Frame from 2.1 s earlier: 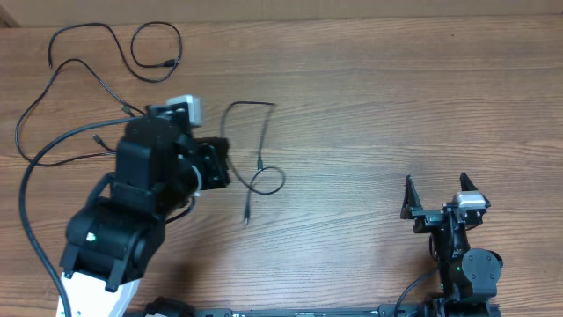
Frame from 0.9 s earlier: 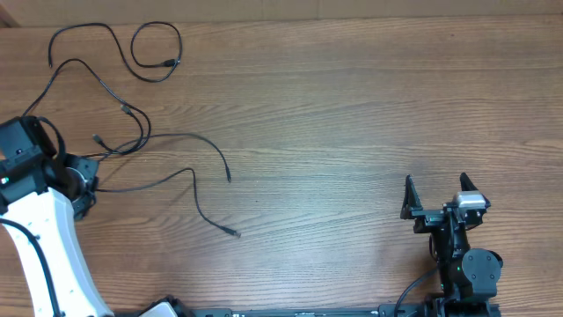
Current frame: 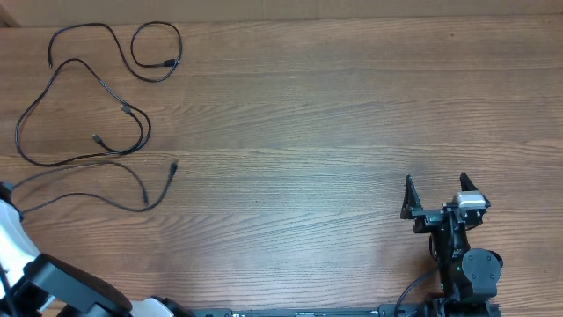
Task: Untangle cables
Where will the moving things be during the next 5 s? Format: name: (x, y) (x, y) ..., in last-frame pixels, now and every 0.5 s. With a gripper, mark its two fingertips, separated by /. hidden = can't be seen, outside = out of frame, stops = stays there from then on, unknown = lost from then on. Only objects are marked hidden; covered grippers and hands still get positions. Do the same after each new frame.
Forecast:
short black USB cable: (91, 188) (91, 191) (92, 190) (92, 190) (92, 190) (92, 190) (96, 196) (92, 205) (87, 210) stops
robot's left gripper: outside outside outside/(7, 181) (77, 152)/(89, 141) (112, 173)/(123, 164) (118, 176)/(123, 172) (119, 192)/(119, 192) (110, 208)/(110, 207) (52, 179)/(85, 147) (2, 234)/(28, 193) outside/(9, 226)

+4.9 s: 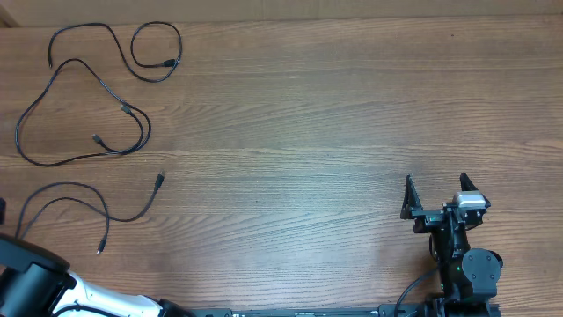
short black USB cable: (84, 210) (82, 209) (80, 208) (76, 202) stops
robot's left gripper: outside/(2, 224) (15, 260)/(19, 234) (9, 245)/(10, 241) outside outside outside (63, 109)/(78, 76) (159, 141)/(187, 114) (172, 177)/(219, 170) (166, 246)/(214, 240) (166, 254)/(213, 247)

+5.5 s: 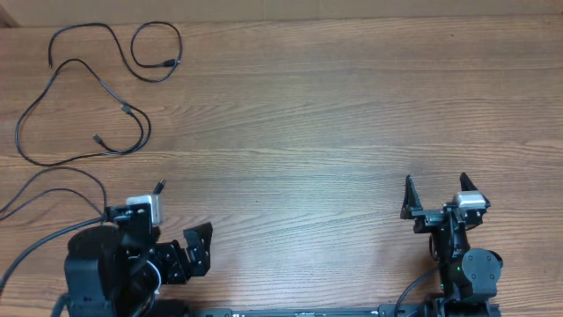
robot's left gripper: (161, 230)/(208, 225) (171, 205)/(218, 217) (175, 188)/(220, 202) (168, 180)/(214, 191) (143, 188)/(189, 184) stops

